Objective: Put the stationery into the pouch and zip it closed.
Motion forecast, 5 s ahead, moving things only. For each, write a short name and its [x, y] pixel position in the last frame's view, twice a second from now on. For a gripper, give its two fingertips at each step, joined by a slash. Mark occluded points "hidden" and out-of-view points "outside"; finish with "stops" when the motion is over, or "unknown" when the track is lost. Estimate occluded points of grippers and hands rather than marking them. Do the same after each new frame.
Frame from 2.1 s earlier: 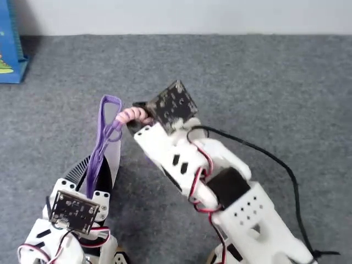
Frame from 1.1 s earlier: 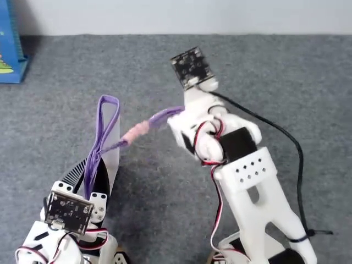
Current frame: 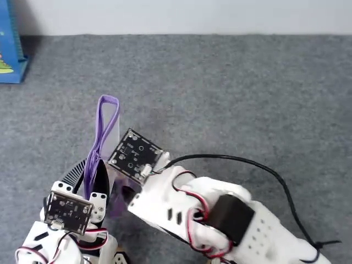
translucent purple zipper pouch: [103, 149] [103, 149] [103, 149] [105, 147] [106, 142] [105, 137] [130, 113] [170, 87] [174, 99] [179, 112] [177, 127]
left gripper: [93, 157]/[100, 157] [93, 157]/[100, 157] [93, 157]/[100, 157] [96, 155]/[102, 155] [97, 154]/[102, 154] [96, 153]/[102, 153] [96, 153]/[100, 153] [95, 155]/[103, 156] [92, 155]/[115, 158] [90, 155]/[126, 161] [88, 154]/[133, 162]
right gripper: [121, 186]/[127, 167] [109, 172]/[116, 158] [115, 155]/[120, 148] [120, 131]/[128, 117] [122, 104]/[130, 94] [119, 88]/[127, 79] [153, 70]/[161, 63] [205, 62]/[214, 58] [201, 75]/[212, 70] [197, 89]/[209, 82] [191, 101]/[204, 94]

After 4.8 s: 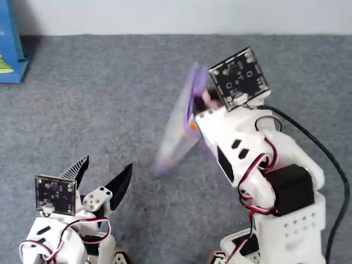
translucent purple zipper pouch: [181, 120] [171, 138] [161, 157] [168, 172] [174, 186] [179, 193] [181, 188] [183, 183] [187, 173] [195, 155] [205, 137]
left gripper: [89, 155]/[133, 162] [88, 153]/[133, 161] [87, 152]/[133, 160] [97, 157]/[141, 171] [106, 161]/[149, 182] [117, 166]/[154, 188] [128, 172]/[152, 188] [139, 178]/[151, 188] [142, 181]/[147, 186] [134, 178]/[136, 180] [119, 173]/[141, 182]
right gripper: [195, 97]/[208, 90] [186, 107]/[197, 100] [178, 117]/[187, 110] [190, 148]/[197, 137] [201, 178]/[208, 165] [210, 193]/[216, 178] [214, 183]/[221, 169] [219, 173]/[227, 160] [233, 158]/[243, 147] [264, 135]/[276, 128] [261, 132]/[277, 127]

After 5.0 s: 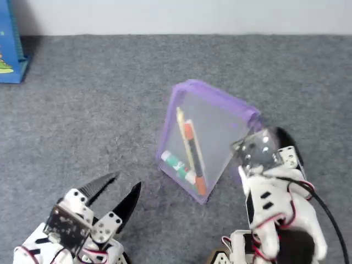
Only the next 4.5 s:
translucent purple zipper pouch: [205, 137] [210, 137] [213, 137] stops
left gripper: [119, 173]/[141, 182] [109, 164]/[138, 174] [103, 160]/[125, 166] [112, 164]/[116, 165] [125, 173]/[130, 174] [114, 178]/[119, 179] [105, 178]/[109, 178] stops
right gripper: [261, 132]/[277, 127] [257, 147]/[274, 144] [254, 163]/[267, 161] [246, 176]/[253, 176] [236, 182]/[241, 182] [238, 184]/[243, 184] stops

